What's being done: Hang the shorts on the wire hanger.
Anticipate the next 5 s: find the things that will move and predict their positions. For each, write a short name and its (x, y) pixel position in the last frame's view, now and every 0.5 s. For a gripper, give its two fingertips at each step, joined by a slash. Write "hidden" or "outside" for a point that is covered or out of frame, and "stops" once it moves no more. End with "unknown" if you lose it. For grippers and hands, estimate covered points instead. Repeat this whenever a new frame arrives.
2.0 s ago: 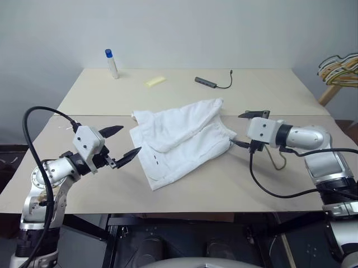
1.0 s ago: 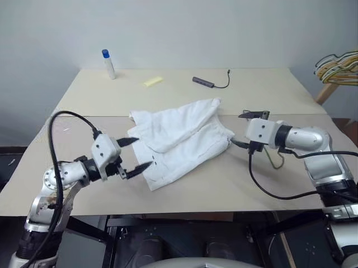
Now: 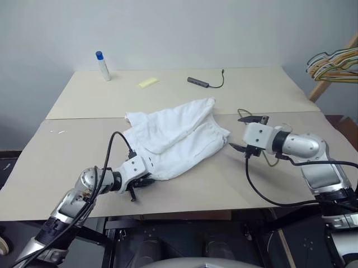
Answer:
white shorts: (173, 139) (166, 136) (163, 135) (165, 140) (162, 130) (147, 29) (163, 133) (157, 154) (155, 156) (154, 159) (153, 160)
green wire hanger: (265, 135) (259, 133) (259, 133) (262, 134) (261, 136) (252, 130) (252, 131) (259, 134) (256, 133) (253, 132) (251, 132)
left gripper: (152, 176)/(155, 180) (135, 167)/(137, 169) (128, 164)/(129, 166) (123, 167)/(124, 170) (125, 114)/(126, 117) (60, 2)/(63, 4) (115, 177)/(115, 180) (115, 201)/(115, 205) (128, 173)/(131, 188) (141, 144)/(148, 172) (151, 130)/(160, 160)
right gripper: (237, 120)/(229, 143) (223, 128)/(223, 149) (208, 134)/(210, 143) (213, 150)/(214, 152) (205, 111)/(205, 113) (222, 25)/(221, 28) (209, 145)/(209, 148) (211, 166)/(211, 172) (225, 156)/(228, 161) (238, 146)/(245, 150) (240, 149)/(243, 152)

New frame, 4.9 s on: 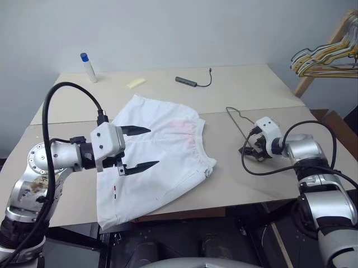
green wire hanger: (252, 132) (247, 131) (218, 112) (185, 93) (177, 100) (173, 100) (163, 86) (168, 85) (170, 84) (172, 87) (202, 83)
left gripper: (151, 131)/(159, 161) (149, 127)/(161, 154) (159, 110)/(166, 125) (168, 86)/(168, 90) (163, 86)/(163, 89) (156, 83)/(157, 86) (139, 64)/(140, 67) (142, 61)/(143, 64) (145, 60)/(146, 63) (148, 64)/(148, 69) (151, 97)/(160, 109)
right gripper: (239, 150)/(242, 152) (245, 148)/(246, 151) (230, 134)/(231, 137) (206, 123)/(206, 125) (200, 127)/(199, 131) (204, 125)/(199, 134) (215, 135)/(213, 147) (198, 144)/(197, 155) (190, 148)/(189, 154) (190, 149)/(189, 152) (208, 138)/(208, 141)

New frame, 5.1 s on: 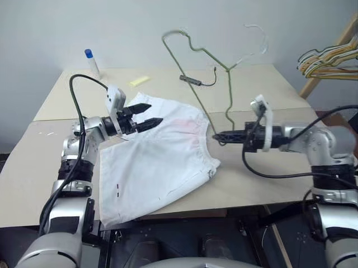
green wire hanger: (209, 82) (243, 130) (246, 151) (237, 147) (228, 143) (222, 138) (217, 128) (210, 116) (199, 123) (187, 129) (183, 129)
left gripper: (152, 106)/(163, 119) (152, 130)/(155, 152) (152, 137)/(153, 162) (152, 137)/(154, 162) (153, 137)/(155, 161) (152, 139)/(155, 162) (151, 140)/(154, 163) (146, 128)/(151, 153) (136, 78)/(144, 109) (159, 105)/(158, 129) (161, 119)/(161, 130)
right gripper: (213, 136)/(213, 138) (247, 167)/(247, 169) (252, 184)/(252, 186) (247, 179)/(247, 181) (242, 174)/(242, 176) (237, 170)/(238, 172) (231, 161)/(232, 164) (227, 151)/(227, 153) (226, 152)/(226, 155) (217, 152)/(217, 154) (216, 150)/(216, 153)

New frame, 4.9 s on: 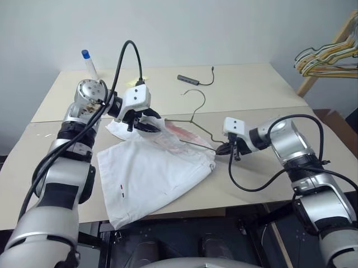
white shorts: (150, 165) (150, 166) (149, 165) (147, 162) (145, 156) (145, 156) (160, 152) (173, 152) (178, 151) (176, 149) (174, 150)
green wire hanger: (183, 129) (183, 129) (181, 123) (177, 113) (175, 98) (175, 97) (169, 101) (171, 103) (171, 107) stops
left gripper: (161, 118)/(161, 131) (162, 123)/(163, 129) (159, 122)/(161, 125) (154, 115)/(156, 118) (151, 102)/(153, 104) (151, 101)/(153, 103) (145, 106)/(147, 108) (147, 108)/(148, 110) (145, 109)/(147, 112) stops
right gripper: (215, 151)/(216, 154) (216, 149)/(216, 152) (222, 132)/(218, 146) (224, 125)/(218, 139) (202, 150)/(204, 153) (196, 150)/(197, 152) (216, 137)/(217, 140) (228, 128)/(228, 131) (230, 123)/(231, 125) (218, 110)/(218, 113) (210, 108)/(208, 116)

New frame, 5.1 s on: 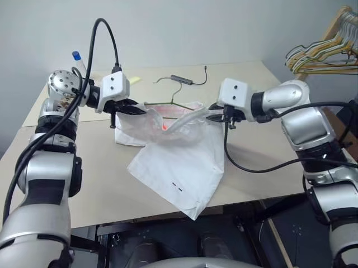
white shorts: (174, 151) (174, 152) (174, 152) (192, 148) (215, 143) (255, 136) (316, 117) (330, 122) (330, 126) (327, 130) (326, 133)
green wire hanger: (171, 109) (172, 111) (172, 111) (203, 107) (244, 104) (294, 100) (354, 88) hidden hidden hidden hidden
left gripper: (145, 111)/(147, 113) (145, 112)/(147, 114) (145, 109)/(147, 112) (147, 94)/(153, 111) (153, 88)/(160, 112) (160, 86)/(169, 113) (164, 83)/(175, 111) (165, 84)/(175, 113) stops
right gripper: (208, 108)/(206, 117) (205, 109)/(197, 126) (201, 118)/(199, 121) (225, 121)/(224, 123) (257, 123)/(256, 125) (296, 119)/(296, 122) (349, 96)/(350, 98) outside outside outside outside

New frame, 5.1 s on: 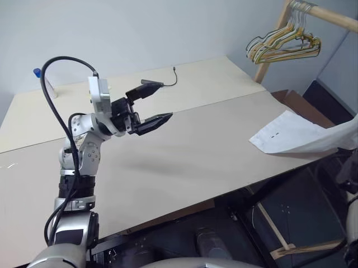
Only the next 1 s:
white shorts: (326, 134) (328, 137) (344, 153)
left gripper: (163, 84)/(173, 113) (149, 91)/(161, 118) (126, 121)/(140, 140)

